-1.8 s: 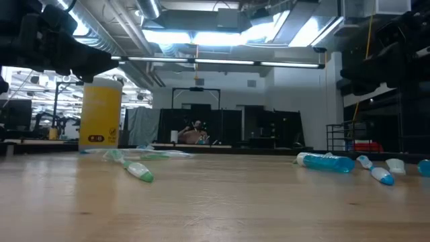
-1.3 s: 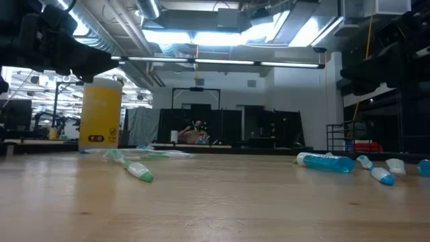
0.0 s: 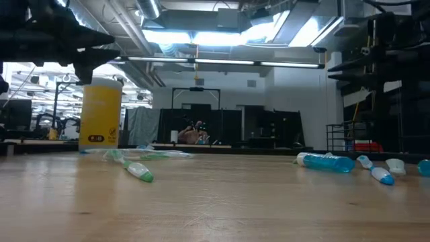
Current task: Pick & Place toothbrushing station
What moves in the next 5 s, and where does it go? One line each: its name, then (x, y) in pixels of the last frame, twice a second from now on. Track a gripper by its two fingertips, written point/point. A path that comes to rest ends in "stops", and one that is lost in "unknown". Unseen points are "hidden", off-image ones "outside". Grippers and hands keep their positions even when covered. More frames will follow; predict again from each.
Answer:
robot's left gripper: (122, 55)/(118, 43) (117, 23)/(109, 5) outside outside (96, 6)/outside (97, 6)/outside outside outside outside outside outside
robot's right gripper: (327, 71)/(328, 76) outside outside outside outside outside outside outside (343, 8)/(346, 10) (324, 94)/(331, 98) (325, 120)/(341, 125)

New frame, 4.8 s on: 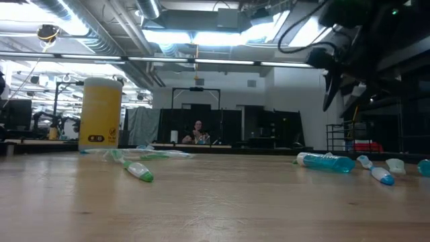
blue mouthwash bottle with white cap: (325, 162) (325, 162) (325, 162) (325, 162) (325, 162) (325, 162) (319, 162) (314, 163) stops
white and green toothbrush: (313, 159) (313, 159) (313, 159) (313, 159) (313, 159) (311, 154) (291, 106) (278, 40) (288, 9) (295, 24) (314, 50)
robot's right gripper: (323, 112)/(339, 118) (332, 141)/(348, 143) (325, 150)/(338, 151) (324, 149)/(336, 150) (325, 160)/(337, 161) (323, 160)/(325, 160) (269, 112)/(270, 112) outside outside (294, 25)/(294, 25) (314, 50)/(314, 50)

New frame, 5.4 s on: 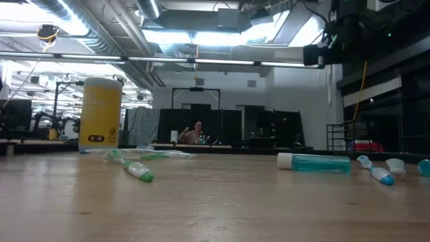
white and green toothbrush: (330, 72) (330, 79) (333, 85) (334, 100) (334, 115) (335, 130) (337, 134) stops
robot's left gripper: outside (145, 4)/outside (140, 9)/outside (134, 9)/(143, 2) (132, 3)/outside (129, 0)/outside outside (114, 9)/(122, 0) (119, 9)/(127, 2) (117, 2)/outside outside
robot's right gripper: (330, 62)/(331, 62) (330, 68)/(331, 68) (330, 72)/(331, 72) (327, 82)/(328, 82) (323, 87)/(324, 87) (317, 94)/(325, 92) (302, 81)/(309, 80) outside/(272, 6) (287, 12)/(288, 24) (263, 90)/(269, 106) (278, 140)/(277, 144)

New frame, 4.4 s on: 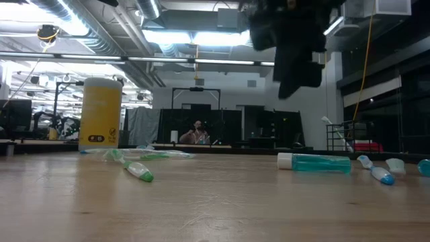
blue mouthwash bottle with white cap: (314, 163) (314, 163) (314, 163) (314, 163) (290, 144) (199, 70) (201, 92) (220, 112) (226, 127) (228, 140) (244, 145)
robot's left gripper: (117, 4)/outside outside outside outside outside outside (108, 4)/outside (124, 33)/(131, 23) (124, 67)/(133, 58) (116, 83)/(126, 74) (115, 80)/(125, 70)
robot's right gripper: (274, 82)/(279, 99) (277, 136)/(277, 140) (286, 159)/(285, 161) (278, 167)/(279, 168) (261, 153)/(262, 154) (168, 42)/(172, 49) (189, 62)/(192, 68) (223, 92)/(227, 95) (221, 104)/(226, 106) (217, 116)/(222, 117) (226, 125)/(232, 127)

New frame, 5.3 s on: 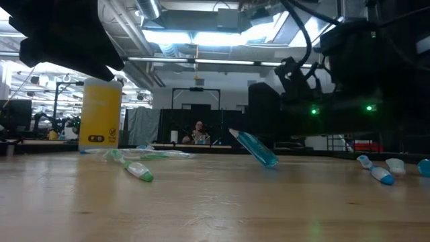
blue mouthwash bottle with white cap: (253, 147) (249, 99) (233, 98) (193, 134) (171, 160) (171, 160) (171, 160) (172, 160) (176, 158) (180, 157) (195, 155)
robot's left gripper: (114, 79)/(124, 70) (114, 74)/(123, 63) (109, 73)/(118, 61) (110, 77)/(119, 63) (104, 92)/(115, 80) (119, 25)/(126, 9) outside outside stops
robot's right gripper: (231, 124)/(236, 125) (229, 76)/(234, 79) (220, 72)/(225, 75) (219, 64)/(224, 68) (199, 65)/(202, 72) (237, 100)/(225, 100) (222, 108)/(202, 93) (192, 132)/(174, 115) (170, 157)/(151, 139) (172, 165)/(158, 151) (208, 154)/(205, 144)

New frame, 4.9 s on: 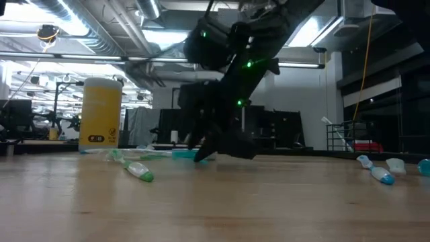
blue mouthwash bottle with white cap: (193, 155) (202, 153) stops
robot's right gripper: (199, 159)/(194, 148) (210, 102)/(214, 101) (212, 91)/(218, 96) (202, 123)/(207, 127) (198, 134)/(204, 136) (205, 137)/(212, 140) (201, 137)/(213, 142) (207, 142)/(220, 146) (201, 147)/(213, 151) (206, 152)/(218, 156) (204, 158)/(219, 161)

